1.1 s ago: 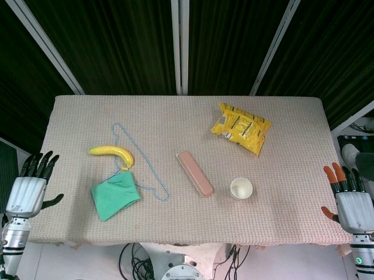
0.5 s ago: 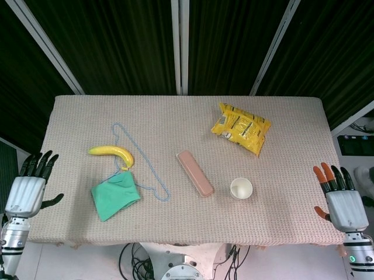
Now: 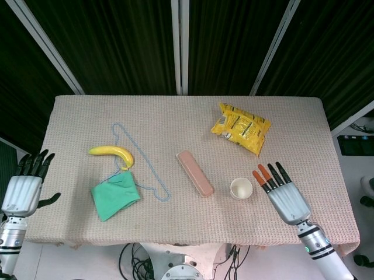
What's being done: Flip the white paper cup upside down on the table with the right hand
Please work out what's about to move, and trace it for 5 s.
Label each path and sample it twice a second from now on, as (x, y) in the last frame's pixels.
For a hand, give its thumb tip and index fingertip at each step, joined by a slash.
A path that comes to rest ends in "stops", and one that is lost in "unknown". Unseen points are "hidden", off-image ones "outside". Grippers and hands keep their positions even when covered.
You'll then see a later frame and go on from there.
white paper cup: (241, 189) hidden (241, 189) (238, 186) (238, 181) (246, 172) (245, 169) (244, 169) (241, 171) (233, 177) (238, 185)
right robot hand: (273, 201)/(254, 171) (237, 199)/(216, 176) (237, 197)/(225, 184) (239, 194)/(227, 180) (239, 188)/(239, 171) (251, 186)/(246, 150) (252, 182)/(235, 152) (242, 179)/(227, 157) (237, 180)/(228, 163) (230, 184)/(228, 165) (236, 189)/(235, 169)

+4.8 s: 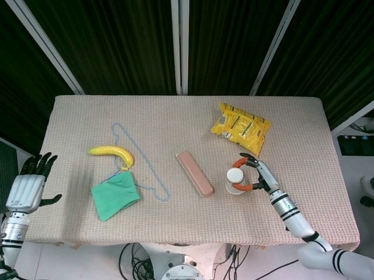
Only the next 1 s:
white paper cup: (236, 181) (241, 190) (244, 189)
right robot hand: (233, 185)/(234, 166) (240, 194)/(237, 173) (268, 196)/(271, 160)

